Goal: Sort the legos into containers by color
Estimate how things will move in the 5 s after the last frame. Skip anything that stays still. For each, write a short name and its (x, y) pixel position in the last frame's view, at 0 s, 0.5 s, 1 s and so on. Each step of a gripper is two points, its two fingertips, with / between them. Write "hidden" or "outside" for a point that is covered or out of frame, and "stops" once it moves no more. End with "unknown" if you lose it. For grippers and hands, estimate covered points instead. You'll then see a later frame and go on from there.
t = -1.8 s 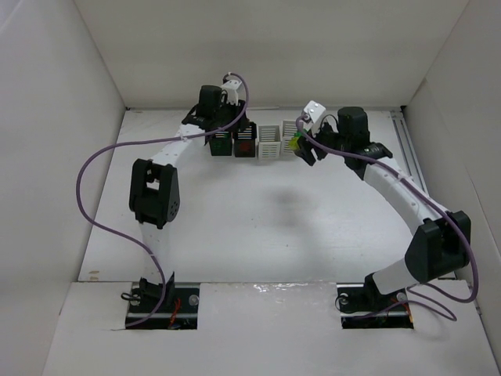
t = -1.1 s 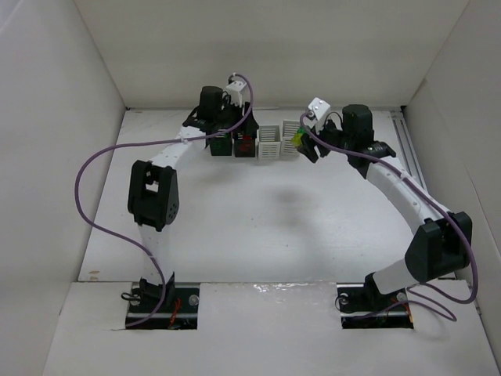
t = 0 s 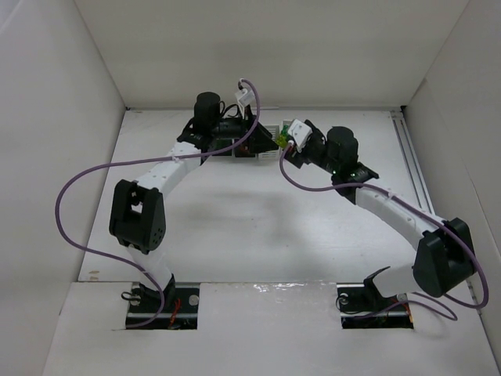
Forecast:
lime-yellow lego brick: (281, 141) (279, 139) (277, 139) (276, 136) (267, 113) (267, 135) (269, 140) hidden hidden hidden hidden
green lego brick: (285, 132) (282, 132) hidden hidden hidden (317, 125) (312, 127) (289, 134) (280, 137) stops
red lego brick: (290, 143) (287, 143) (283, 144) (300, 147) (319, 144) (319, 137) (314, 137) (291, 146) (281, 151) stops
robot's left gripper: (272, 135)/(278, 145) (274, 137)/(280, 146) (278, 139)/(280, 143) (275, 135)/(278, 139) (265, 113)/(270, 116) (263, 123)/(271, 127) (266, 122)/(277, 128) (269, 130)/(275, 136) (272, 128)/(278, 137) (277, 131)/(284, 140) (282, 136)/(285, 140)
robot's right gripper: (283, 148)/(295, 130) (279, 149)/(290, 131) (279, 147)/(292, 130) (298, 150)/(313, 134) (316, 147)/(332, 133) (311, 141)/(327, 127) (306, 143)/(321, 128) (287, 151)/(298, 132) (278, 155)/(289, 135) stops

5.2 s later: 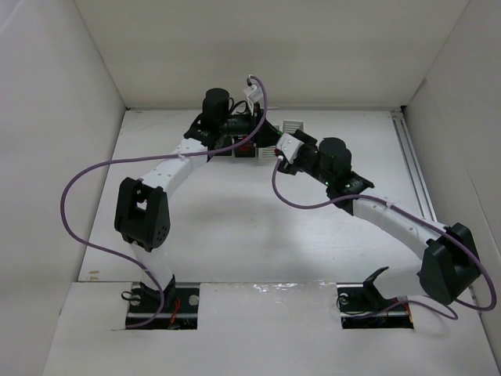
green lego brick: (278, 134) (265, 125) (232, 117) hidden (221, 137) stops
red lego brick: (280, 151) (298, 143) (301, 137) (292, 128) (295, 121) (284, 116) (259, 118) (245, 121) (240, 125) (240, 128) (243, 136)
robot's left gripper: (282, 135)/(285, 140) (265, 124)/(268, 127) (225, 116)/(232, 118) (214, 119)/(222, 121) (213, 120)/(227, 123) (210, 109)/(228, 112) (181, 108)/(202, 107) (175, 110)/(197, 109) (173, 111)/(196, 110) (176, 114)/(198, 113) (177, 115)/(200, 114)
robot's right gripper: (277, 154)/(288, 134) (290, 156)/(303, 139) (294, 139)/(310, 123) (285, 136)/(298, 122) (287, 128)/(302, 116) (288, 122)/(302, 113) (250, 127)/(263, 114) (239, 123)/(252, 111) (236, 127)/(248, 115) (237, 128)/(249, 116) (236, 132)/(251, 119)

